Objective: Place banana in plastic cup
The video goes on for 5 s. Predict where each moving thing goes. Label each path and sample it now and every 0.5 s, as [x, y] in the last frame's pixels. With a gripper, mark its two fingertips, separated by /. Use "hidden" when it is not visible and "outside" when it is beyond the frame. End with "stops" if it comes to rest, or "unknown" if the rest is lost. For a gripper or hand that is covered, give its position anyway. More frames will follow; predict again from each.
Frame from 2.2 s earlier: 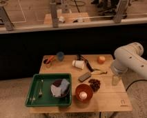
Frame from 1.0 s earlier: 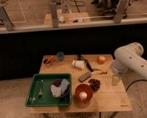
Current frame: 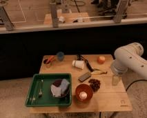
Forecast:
robot's right gripper: [114, 85]/[110, 68] [110, 83]/[105, 67] [100, 79]/[96, 65] [100, 79]/[96, 65] [99, 78]/[96, 64] [100, 77]/[97, 64] [100, 77]/[97, 64] [99, 77]/[97, 64] [100, 77]/[97, 64] [99, 76]/[97, 65] [98, 72]/[98, 69]

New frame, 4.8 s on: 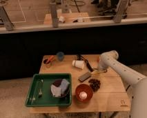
yellow banana: [99, 72] [99, 71] [101, 64] [99, 63] [95, 62] [86, 61] [82, 58] [82, 58] [77, 56] [71, 52] [69, 51]
robot's right gripper: [99, 74]/[97, 67] [98, 71]/[98, 70] [100, 65]/[100, 64] [98, 64]/[98, 63] [97, 64]/[97, 63] [87, 63]/[87, 62] [81, 59]/[81, 58] [81, 59]/[81, 58] [76, 56]/[76, 56] [69, 52]/[69, 52] [67, 50]/[67, 49]

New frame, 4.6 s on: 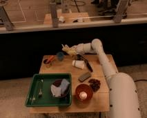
yellow banana: [70, 51] [69, 51] [69, 50] [68, 50] [67, 50] [67, 51] [66, 51] [66, 50] [66, 50] [64, 50] [62, 49]
robot's right gripper: [68, 51]/[68, 51] [67, 50]/[67, 49] [67, 50]/[67, 49] [67, 50]/[67, 49] [67, 49]/[67, 49] [67, 48]/[67, 48] [64, 49]/[65, 48] [64, 48]/[65, 47] [65, 48]/[65, 48] [62, 49]/[63, 48] [61, 47]/[61, 47]

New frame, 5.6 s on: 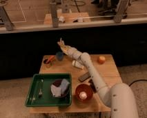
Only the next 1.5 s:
yellow banana: [64, 48] [61, 50] [60, 50] [59, 51]
robot's right gripper: [63, 46]/[63, 46] [60, 47]/[61, 47] [57, 49]/[61, 46] [55, 53]/[63, 45]

